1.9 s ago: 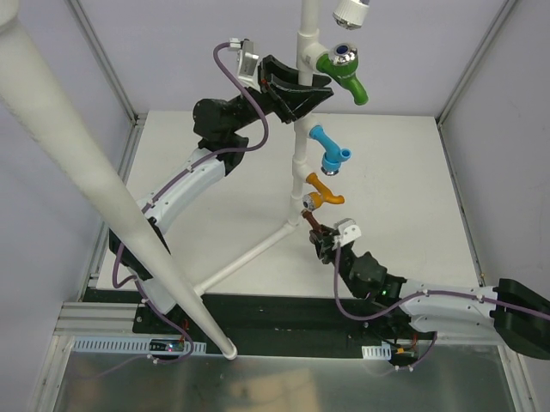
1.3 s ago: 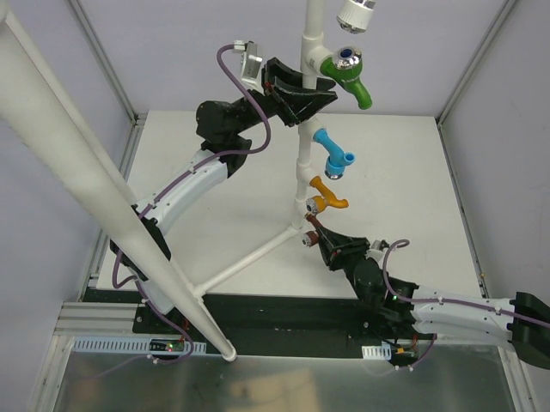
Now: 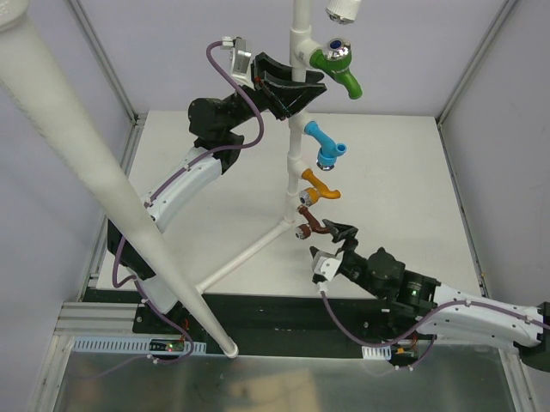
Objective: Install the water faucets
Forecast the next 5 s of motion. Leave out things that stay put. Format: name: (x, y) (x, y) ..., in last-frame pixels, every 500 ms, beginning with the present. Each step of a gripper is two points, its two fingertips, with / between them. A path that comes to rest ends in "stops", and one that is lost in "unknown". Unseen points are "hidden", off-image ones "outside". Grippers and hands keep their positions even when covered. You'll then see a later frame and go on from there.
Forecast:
robot's left gripper: (324, 79)/(326, 87) (324, 79)/(326, 87) (324, 80)/(325, 88) (325, 81)/(326, 90) (317, 77)/(319, 85) (317, 77)/(319, 85) (317, 77)/(318, 85) (314, 75)/(315, 83) (318, 78)/(319, 87) (313, 75)/(315, 83) (312, 75)/(313, 83)
robot's right gripper: (311, 247)/(322, 222) (300, 227)/(304, 216) (305, 217)/(317, 215) (327, 213)/(321, 227) (361, 215)/(372, 226) (322, 249)/(333, 226) (307, 232)/(312, 214) (305, 221)/(311, 216) (309, 219)/(308, 224) (332, 209)/(321, 223) (372, 209)/(385, 218)

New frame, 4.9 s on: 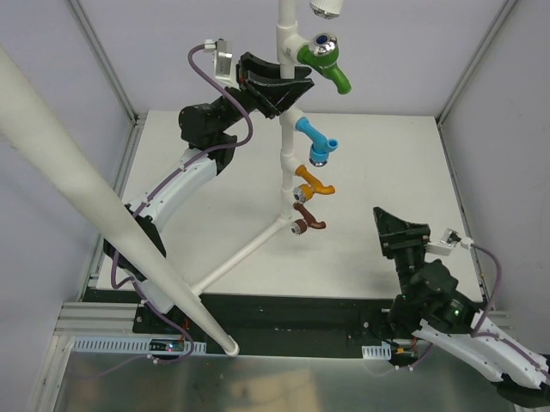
robot's right gripper: (375, 209)/(378, 220) (325, 243)/(345, 226) (302, 241)/(311, 220) (297, 218)/(304, 209) (309, 212)/(311, 218) (330, 214)/(331, 235) (323, 236)/(349, 214) (316, 232)/(318, 207) (305, 218)/(310, 208) (288, 217)/(292, 222) (306, 213)/(299, 233)

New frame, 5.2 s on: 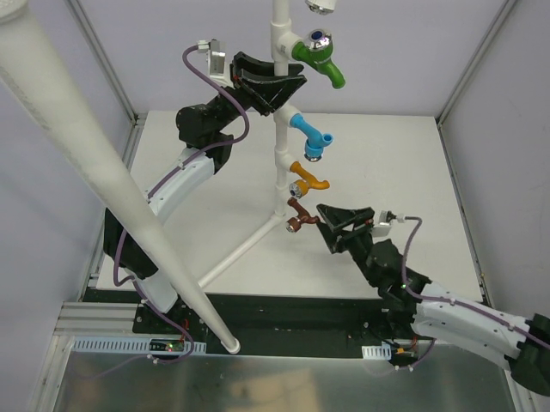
brown faucet: (301, 216) (301, 216) (297, 213) (293, 209) (300, 211) (309, 214) (312, 215) (315, 216) (314, 221) (310, 227) (308, 232)
white pipe frame with colored faucets: (175, 163) (175, 163) (178, 161) (180, 158) (179, 162) (176, 167) (205, 166) (242, 164) (283, 186) (306, 220) (322, 245)
robot's left gripper: (304, 71)/(306, 79) (304, 71)/(306, 79) (304, 71)/(306, 79) (300, 68)/(301, 76) (308, 75)/(309, 83) (309, 76)/(310, 84) (307, 75)/(308, 83) (295, 111)/(297, 124) (287, 131)/(290, 139) (276, 154)/(278, 161) (274, 175)/(275, 178)
robot's right gripper: (318, 206)/(319, 222) (315, 239)/(339, 216) (302, 237)/(308, 210) (290, 208)/(294, 198) (298, 213)/(311, 210) (304, 211)/(310, 218) (308, 208)/(306, 220) (327, 220)/(332, 236) (345, 209)/(365, 218) (457, 82)/(475, 91) (465, 95)/(490, 103)

